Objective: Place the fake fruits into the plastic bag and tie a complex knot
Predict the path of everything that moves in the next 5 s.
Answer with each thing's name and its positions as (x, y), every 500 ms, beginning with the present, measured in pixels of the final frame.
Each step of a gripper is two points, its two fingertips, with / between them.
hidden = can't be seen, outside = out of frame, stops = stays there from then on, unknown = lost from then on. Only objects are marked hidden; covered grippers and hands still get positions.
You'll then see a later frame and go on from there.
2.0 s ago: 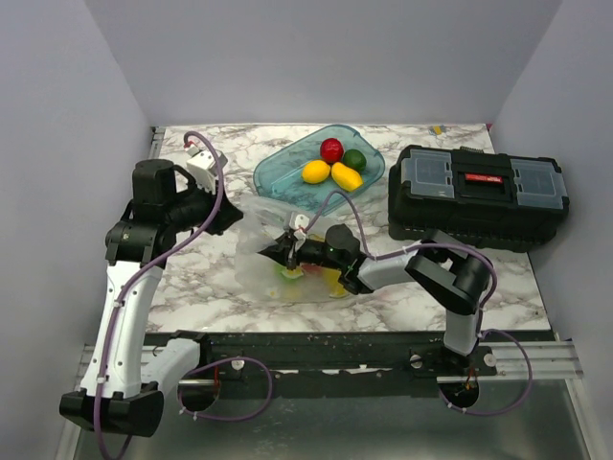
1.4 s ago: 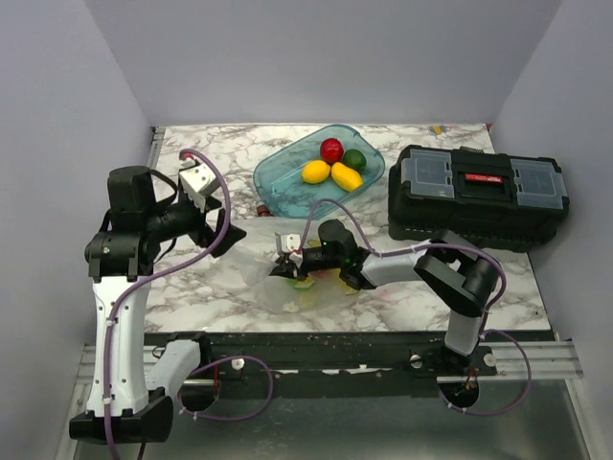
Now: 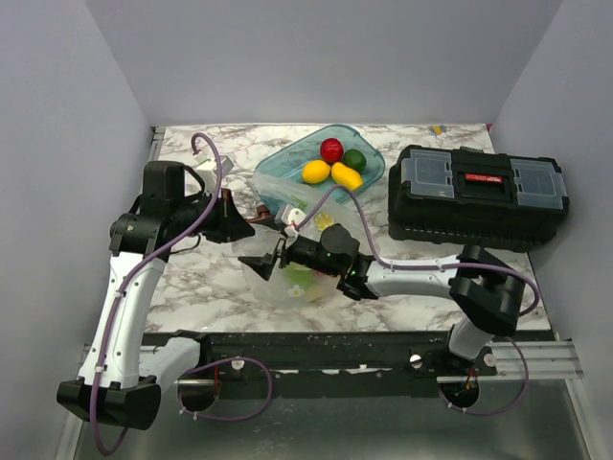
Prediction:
clear printed plastic bag with fake fruits: (299, 245) (295, 247) (289, 254) (288, 255) (295, 246) (291, 236) (291, 237) (291, 239) (291, 238) (295, 239) (295, 243)
robot's left gripper: (254, 230)/(255, 230) (258, 228)/(259, 228) (235, 225)/(236, 225) (211, 244)/(211, 244) (186, 214)/(216, 213) (220, 232)/(239, 228) (235, 212)/(246, 205) (240, 208)/(243, 206) (243, 207)/(244, 207) (244, 203)/(245, 203) (251, 204)/(251, 204)
robot's right gripper: (239, 254)/(256, 220) (242, 241)/(258, 220) (267, 253)/(267, 252) (266, 252)/(266, 252) (272, 236)/(272, 235) (266, 223)/(266, 222) (265, 223)/(265, 223) (263, 230)/(265, 227) (255, 246)/(270, 219) (285, 212)/(300, 181) (286, 219)/(295, 195)

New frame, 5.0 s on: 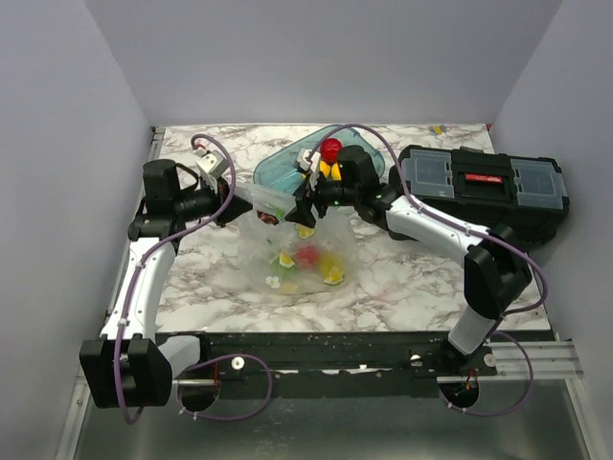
clear printed plastic bag with fake fruits: (295, 243) (298, 246) (300, 247) (302, 249) (304, 250) (302, 246) (302, 243) (304, 245) (309, 249) stops
robot's left gripper: (252, 203)/(252, 204) (262, 212)/(262, 212) (266, 213)/(266, 213) (268, 213)/(268, 214) (272, 214)/(275, 224) (251, 204)/(259, 227) (254, 202)/(264, 218) (278, 197)/(278, 198) (281, 210)/(281, 210) (288, 214)/(288, 214) (291, 214)/(291, 215)
robot's right gripper: (286, 216)/(293, 196) (288, 216)/(297, 190) (284, 222)/(292, 198) (286, 210)/(287, 209) (293, 208)/(293, 208) (293, 213)/(293, 213) (295, 212)/(295, 212) (298, 209)/(298, 209) (301, 211)/(301, 210) (300, 219)/(301, 206) (300, 216)/(301, 206)

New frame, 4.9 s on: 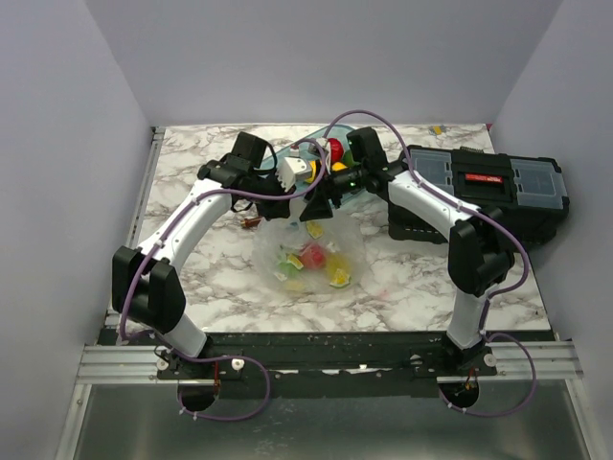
clear printed plastic bag with fake fruits: (309, 251) (309, 251) (310, 249) (310, 250) (310, 250) (305, 253) (303, 255) (292, 264) (297, 256) (297, 258) (283, 271)
robot's left gripper: (289, 215)/(290, 215) (279, 202)/(289, 219) (237, 164)/(252, 179) (252, 188)/(256, 192) (265, 193)/(265, 194) (298, 250)/(298, 250) (292, 225)/(292, 225) (304, 229)/(304, 229) (306, 229)/(306, 229) (307, 229)/(307, 229) (317, 236)/(317, 236)
robot's right gripper: (300, 218)/(301, 206) (301, 211)/(301, 210) (305, 213)/(305, 212) (305, 214)/(305, 214) (305, 213)/(305, 212) (305, 207)/(305, 207) (306, 217)/(306, 217) (284, 242)/(284, 240) (332, 212)/(336, 203) (329, 230)/(337, 224) (292, 250)/(297, 242)

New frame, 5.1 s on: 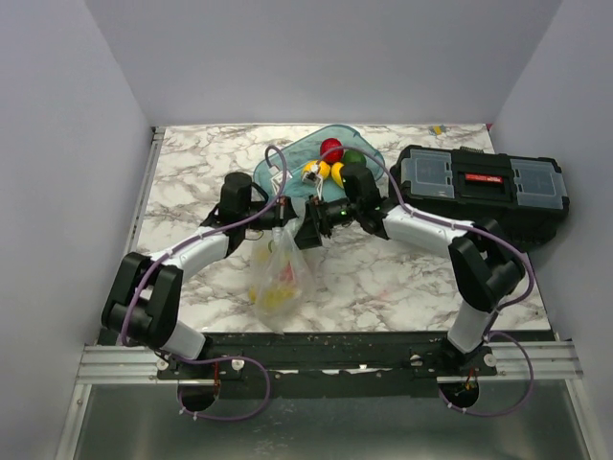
clear printed plastic bag with fake fruits: (281, 273) (277, 265) (282, 261) (282, 260) (282, 260) (282, 259) (283, 256) (283, 256) (283, 256) (281, 255) (278, 253)
robot's left gripper: (318, 237)/(318, 237) (317, 240)/(317, 240) (316, 240)/(316, 240) (316, 240)/(316, 240) (318, 240)/(318, 240) (302, 236)/(306, 238) (271, 235)/(277, 246) (289, 239)/(294, 245) (294, 234)/(297, 237) (267, 227)/(268, 227) (246, 232)/(246, 232)
robot's right gripper: (289, 247)/(293, 239) (296, 241)/(300, 232) (325, 238)/(327, 235) (319, 240)/(321, 236) (317, 239)/(319, 236) (318, 237)/(318, 236) (318, 236)/(318, 236) (318, 236)/(318, 236) (318, 236)/(318, 236) (330, 232)/(330, 232) (342, 239)/(342, 239)

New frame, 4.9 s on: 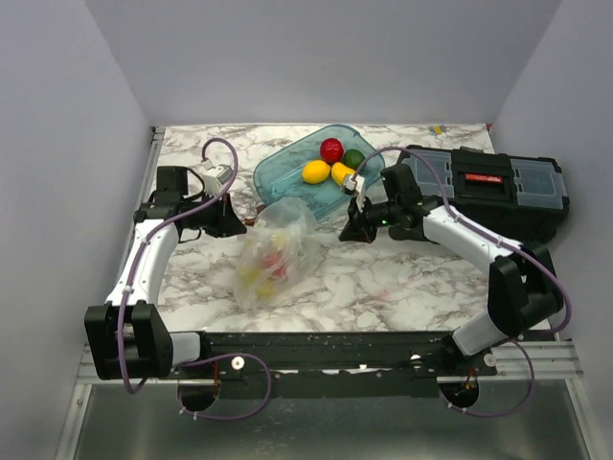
robot's left gripper: (244, 228)/(245, 228) (253, 236)/(253, 236) (253, 238)/(257, 240) (268, 246)/(268, 247) (243, 231)/(243, 231) (229, 248)/(229, 248) (223, 235)/(236, 242) (210, 204)/(235, 230) (240, 224)/(247, 252) (246, 244)/(247, 249) (227, 251)/(228, 251)
robot's right gripper: (341, 237)/(341, 237) (333, 251)/(338, 231) (325, 259)/(327, 247) (324, 252)/(324, 251) (339, 237)/(339, 237) (355, 245)/(355, 244) (354, 256)/(359, 237) (351, 232)/(357, 201) (347, 257)/(343, 228) (332, 253)/(332, 252) (349, 242)/(349, 241)

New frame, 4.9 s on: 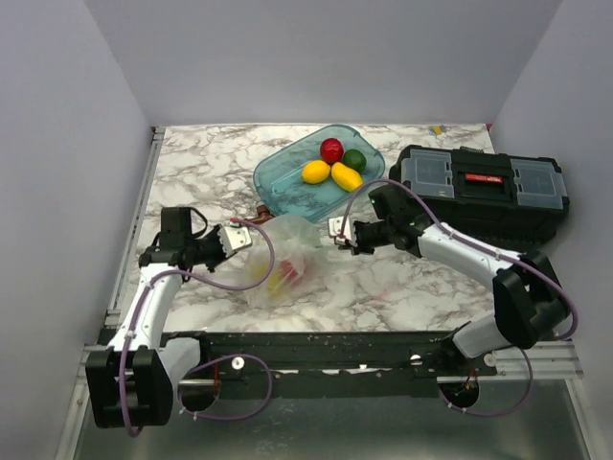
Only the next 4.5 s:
clear printed plastic bag with fake fruits: (284, 259) (267, 261) (280, 264) (284, 261) (287, 262) stops
robot's left gripper: (235, 250)/(236, 251) (224, 255)/(225, 255) (243, 255)/(243, 255) (240, 252)/(240, 253) (243, 256)/(244, 257) (246, 264)/(246, 265) (247, 257)/(247, 258) (246, 257)/(246, 257) (239, 235)/(253, 266) (227, 183)/(253, 206)
robot's right gripper: (341, 246)/(341, 246) (369, 257)/(369, 246) (336, 268)/(334, 246) (339, 256)/(339, 255) (350, 245)/(350, 244) (357, 258)/(357, 257) (360, 251)/(360, 251) (362, 249)/(362, 248) (360, 249)/(365, 222) (349, 190)/(366, 169)

